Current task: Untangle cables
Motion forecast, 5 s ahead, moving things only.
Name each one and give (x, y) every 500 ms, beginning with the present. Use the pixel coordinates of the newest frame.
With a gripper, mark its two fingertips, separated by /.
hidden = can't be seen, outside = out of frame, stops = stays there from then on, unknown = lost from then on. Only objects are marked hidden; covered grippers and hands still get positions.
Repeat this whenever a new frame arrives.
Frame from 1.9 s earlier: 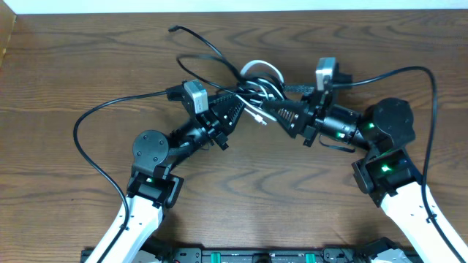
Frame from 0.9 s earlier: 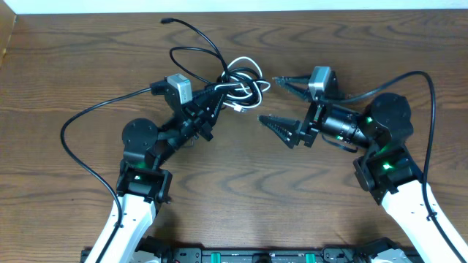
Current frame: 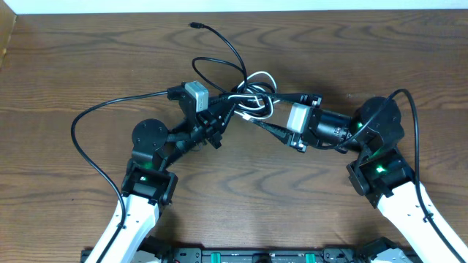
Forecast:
white cable: (256, 98) (257, 100) (259, 104) (260, 107) (260, 109) (241, 110) (212, 113) (201, 117) (182, 117) (143, 119) (141, 116)
long black cable: (235, 76) (238, 78) (247, 80) (254, 81) (257, 80) (243, 91) (287, 88) (333, 91) (350, 98) (342, 113) (332, 121)
short black cable: (252, 98) (254, 100) (257, 103) (258, 105) (257, 107) (235, 110) (216, 118) (231, 120) (229, 118) (208, 121) (205, 126)
robot's left gripper: (238, 95)/(239, 96) (241, 98)/(242, 99) (243, 101)/(243, 102) (243, 101)/(244, 102) (243, 102)/(244, 103) (223, 103)/(224, 103) (185, 112)/(186, 112) (174, 118)/(175, 118) (146, 120)/(148, 120) (108, 128)/(109, 127) (97, 130)/(99, 129)
robot's right gripper: (255, 120)/(261, 98) (255, 119)/(261, 99) (255, 118)/(261, 95) (256, 112)/(258, 104) (257, 106)/(257, 106) (291, 79)/(291, 79) (385, 55)/(385, 55) outside outside outside outside

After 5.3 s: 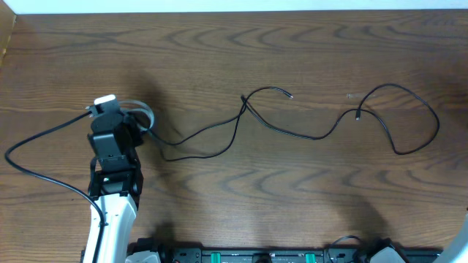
white cable: (140, 115) (186, 113) (209, 131) (214, 136) (212, 128) (207, 116) (212, 114) (218, 111) (247, 89) (253, 97) (253, 107)
long black cable: (327, 126) (330, 127) (334, 127) (335, 127) (335, 127) (335, 127) (335, 127) (335, 126) (338, 122) stops
short black cable: (203, 129) (220, 130) (228, 134) (229, 134) (228, 131) (226, 126) (227, 126) (227, 124) (245, 111) (251, 115) (253, 122)
robot's left gripper: (111, 116)/(112, 116) (187, 93)/(188, 94) (216, 110)/(216, 111) (218, 106)/(219, 107) (208, 93)/(209, 94) (203, 86)/(204, 87) (208, 86)/(209, 87) (203, 80)/(211, 89) (189, 67)/(217, 95) (189, 70)/(220, 99) (210, 86)/(232, 120)
robot's right gripper: outside (364, 83)/(394, 70) (279, 112)/(292, 85) (243, 126)/(252, 105) (228, 122)/(237, 110) (213, 127)/(222, 117) (204, 139)/(212, 127) (211, 129)/(211, 129) (247, 102)/(247, 102) (261, 129)/(261, 129) (264, 135)/(264, 135)

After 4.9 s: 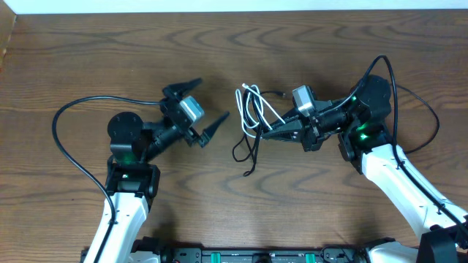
white cable: (253, 109) (257, 94) (268, 66) (265, 67) (263, 68) (261, 76) (259, 84) (255, 82) (250, 80) (249, 81) (250, 85)
short black cable: (253, 123) (254, 114) (256, 96) (255, 96) (255, 95) (252, 99) (249, 104) stops
robot's left gripper: (204, 81)/(228, 112) (220, 100)/(235, 134) (223, 99)/(238, 141) (212, 86)/(238, 112) (238, 90)/(262, 118) (253, 101)/(254, 102) (246, 89)/(246, 90) (231, 82)/(232, 83) (236, 85)/(237, 86) (236, 85)/(237, 86) (240, 89)/(241, 90)
robot's right gripper: (263, 135)/(263, 135) (260, 110)/(260, 110) (264, 83)/(264, 83) (273, 69)/(273, 69) (261, 78)/(261, 78) (256, 84)/(256, 83) (258, 92)/(270, 82) (280, 83)/(295, 78) (258, 100)/(271, 90) (263, 104)/(276, 91) (266, 96)/(284, 74)

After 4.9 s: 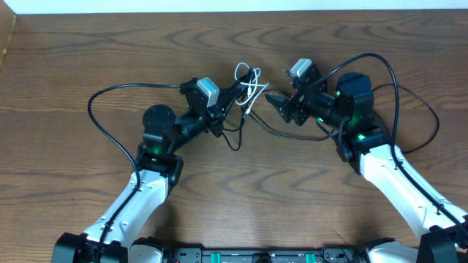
white cable: (249, 85) (254, 88) (255, 96) (252, 100) (245, 105) (266, 100) (255, 87) (212, 81) (235, 88) (254, 100) (265, 110)
long black cable: (339, 120) (339, 120) (339, 120) (337, 119) (326, 116) (323, 115) (323, 115) (322, 115) (328, 118) (330, 120) (332, 120)
short black cable: (245, 104) (248, 105) (247, 105) (240, 102) (218, 94) (211, 90) (209, 90) (212, 92) (231, 95) (243, 100) (249, 104)
robot's left gripper: (238, 88)/(239, 89) (243, 92)/(244, 93) (242, 91)/(243, 92) (235, 83)/(236, 84) (183, 60)/(184, 60) (175, 61)/(176, 61) (175, 64)/(176, 64) (185, 66)/(186, 67) (219, 82)/(220, 83) (243, 95)/(243, 96) (252, 101)/(253, 102)
robot's right gripper: (267, 95)/(285, 74) (266, 90)/(276, 77) (269, 98)/(269, 98) (267, 111)/(267, 111) (286, 143)/(286, 143) (352, 122)/(352, 122) (414, 132)/(414, 132) (433, 129)/(438, 135) (349, 103)/(363, 100) (286, 122)/(295, 106) (261, 132)/(266, 111)

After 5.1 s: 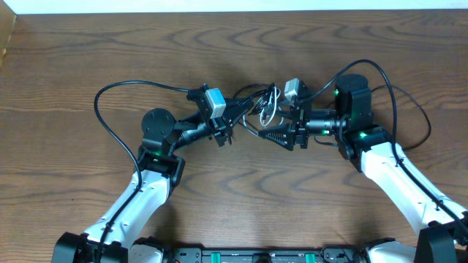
white cable: (266, 111) (264, 110) (291, 119) (311, 115) (307, 116) (282, 114) (289, 127) (308, 133) (327, 139) (345, 147) (350, 165)
long black cable: (333, 121) (333, 121) (333, 121) (331, 120) (329, 119) (309, 117) (274, 130) (272, 131) (270, 132) stops
short black cable: (250, 104) (249, 104) (253, 112) (252, 110) (245, 108) (191, 102) (132, 114) (126, 117) (121, 119) (115, 121) (113, 122)
robot's left gripper: (252, 101)/(253, 102) (252, 101)/(253, 102) (246, 97)/(246, 98) (244, 96)/(245, 97) (238, 89)/(238, 90) (138, 73)/(140, 73) (66, 97)/(68, 97) (50, 107)/(51, 106) (57, 105)/(58, 105) (47, 109)/(48, 108) (55, 106)/(56, 106)
robot's right gripper: (260, 131)/(265, 111) (268, 116)/(268, 116) (348, 128)/(348, 128) (376, 132)/(376, 132) (377, 137)/(377, 137) (416, 142)/(416, 142) outside outside outside outside outside

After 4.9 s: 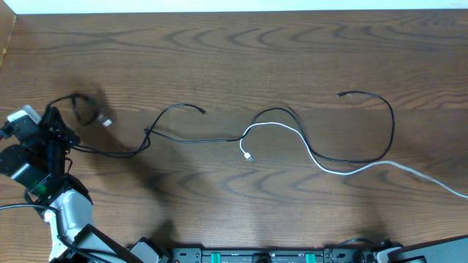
white cable: (350, 162) (349, 170) (345, 171) (345, 171) (345, 171) (345, 171) (344, 171) (342, 171) (320, 160) (308, 140) (340, 124)
short black cable: (114, 121) (117, 122) (131, 118) (142, 116) (146, 115) (146, 115) (146, 115) (146, 115) (147, 115) stops
robot's left gripper: (52, 107)/(53, 107) (63, 104)/(64, 103) (98, 91)/(99, 91) (108, 90)/(109, 90) (110, 92)/(111, 92) (110, 93)/(111, 93) (111, 94)/(112, 93) (112, 95)/(113, 95) (114, 99)/(115, 99) stops
robot's right gripper: outside outside (420, 117)/(445, 133) (330, 133)/(355, 132) (296, 158)/(319, 154) (286, 163)/(308, 161) (290, 163)/(300, 163) (293, 155)/(293, 155) (273, 148)/(273, 148) (296, 123)/(296, 123) (349, 99)/(349, 99)

